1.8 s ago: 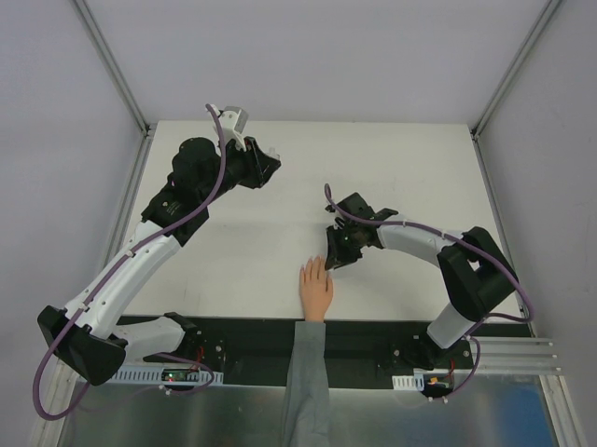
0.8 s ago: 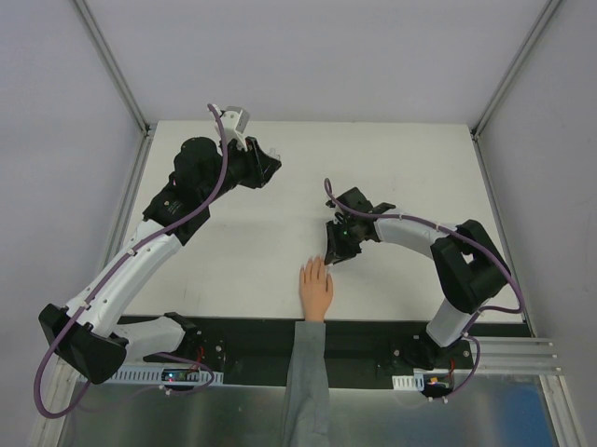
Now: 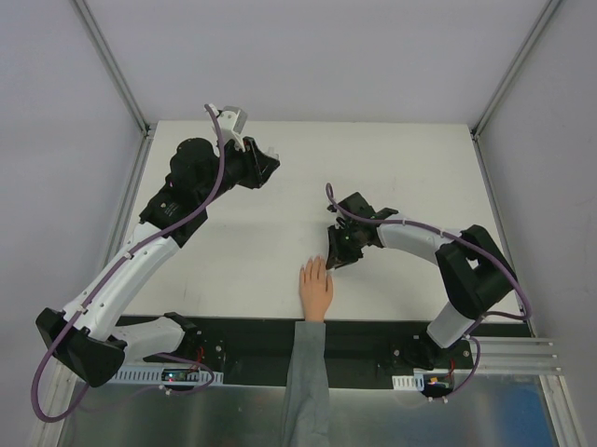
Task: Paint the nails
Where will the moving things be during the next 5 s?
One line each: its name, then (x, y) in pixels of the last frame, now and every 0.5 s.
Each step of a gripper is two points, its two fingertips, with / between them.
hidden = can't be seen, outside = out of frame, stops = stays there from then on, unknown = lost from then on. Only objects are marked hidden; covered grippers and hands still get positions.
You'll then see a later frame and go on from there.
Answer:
clear nail polish bottle: (271, 156) (271, 156) (271, 156) (271, 156) (271, 156) (271, 156) (269, 178) (274, 248) (269, 268) stops
robot's left gripper: (273, 159)/(278, 161) (273, 159)/(278, 161) (273, 159)/(278, 161) (273, 159)/(278, 161) (272, 159)/(277, 160) (272, 159)/(277, 160) (271, 179)/(276, 182) (279, 257)/(280, 262) (276, 269)/(276, 276) (273, 267)/(274, 274) (273, 264)/(274, 271)
robot's right gripper: (329, 267)/(332, 267) (327, 264)/(330, 264) (326, 262)/(329, 262) (328, 267)/(331, 267) (328, 267)/(331, 266) (327, 261)/(330, 261) (353, 224)/(357, 223) (337, 232)/(340, 229) (287, 246)/(290, 243) (274, 250)/(277, 246) (271, 250)/(275, 246)

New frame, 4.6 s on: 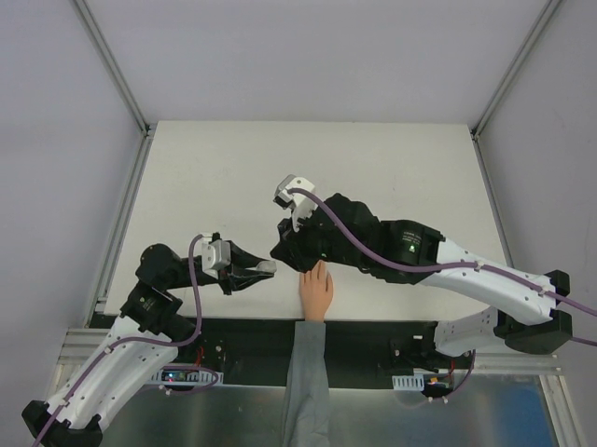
clear nail polish bottle: (266, 267) (266, 267) (265, 267) (264, 268) (262, 268) (261, 268) (260, 269) (268, 277) stops
robot's left gripper: (273, 265)/(274, 272) (273, 264)/(274, 271) (273, 265)/(274, 272) (272, 266)/(273, 272) (271, 264)/(272, 271) (271, 264)/(272, 271) (273, 268)/(274, 274) (278, 279)/(277, 285) stops
robot's right gripper: (273, 250)/(277, 246) (271, 251)/(274, 247) (269, 252)/(272, 249) (265, 255)/(268, 252) (268, 259)/(271, 256) (264, 261)/(268, 258) (264, 274)/(283, 255) (288, 285)/(291, 263) (282, 288)/(282, 272) (279, 281)/(280, 270) (277, 280)/(277, 274)

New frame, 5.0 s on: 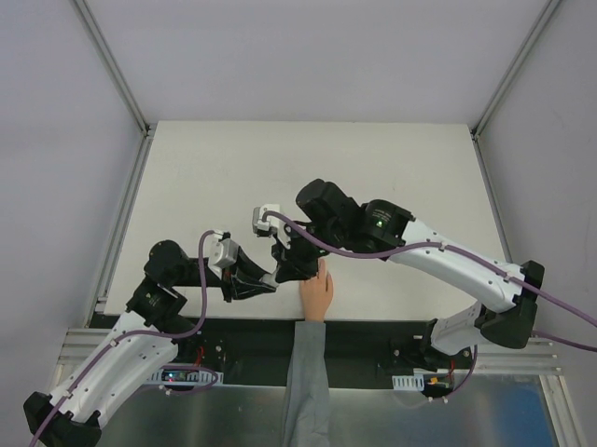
clear nail polish bottle: (269, 280) (262, 267) (257, 256) (258, 262) (258, 266) (251, 266) (243, 249) (250, 260) (249, 268) (249, 271) (249, 260)
white brush cap: (276, 272) (269, 260) (262, 250) (260, 251) (257, 252) (249, 251) hidden (253, 248) (251, 255) hidden hidden
robot's left gripper: (277, 279)/(276, 286) (261, 258)/(264, 264) (267, 255)/(269, 261) (268, 263)/(268, 269) (266, 267)/(266, 273) (259, 262)/(259, 269) (253, 241)/(255, 247) (257, 260)/(259, 265) (257, 271)/(258, 277) (256, 270)/(257, 276) (257, 265)/(258, 270)
robot's right gripper: (277, 279)/(277, 274) (256, 255)/(261, 252) (268, 259)/(287, 237) (263, 265)/(265, 243) (254, 262)/(253, 252) (245, 254)/(245, 252) (245, 232)/(248, 230) (262, 250)/(282, 223) (251, 266)/(252, 245) (242, 262)/(241, 254) (241, 256)/(241, 251)

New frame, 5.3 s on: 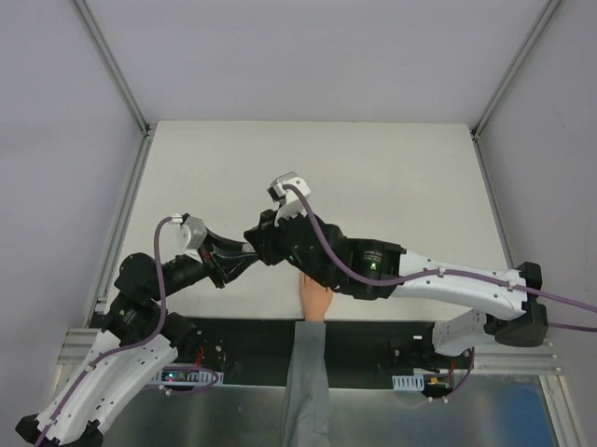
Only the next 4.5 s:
clear nail polish bottle: (248, 249) (249, 250) (252, 265) (250, 272) (254, 275) (251, 254) (251, 261) (253, 271) (252, 278) (251, 277)
robot's left gripper: (256, 243)/(259, 248) (255, 240)/(258, 245) (261, 267)/(262, 272) (260, 272)/(259, 279) (263, 273)/(262, 280) (261, 250)/(263, 256) (257, 247)/(260, 252) (259, 268)/(261, 274) (259, 277)/(259, 284) (259, 276)/(259, 282)
robot's right gripper: (247, 233)/(251, 231) (243, 240)/(262, 230) (270, 268)/(277, 236) (251, 273)/(250, 254) (246, 266)/(245, 260) (245, 240)/(250, 236) (240, 244)/(256, 237) (253, 263)/(266, 233) (242, 271)/(241, 254) (239, 267)/(239, 262)

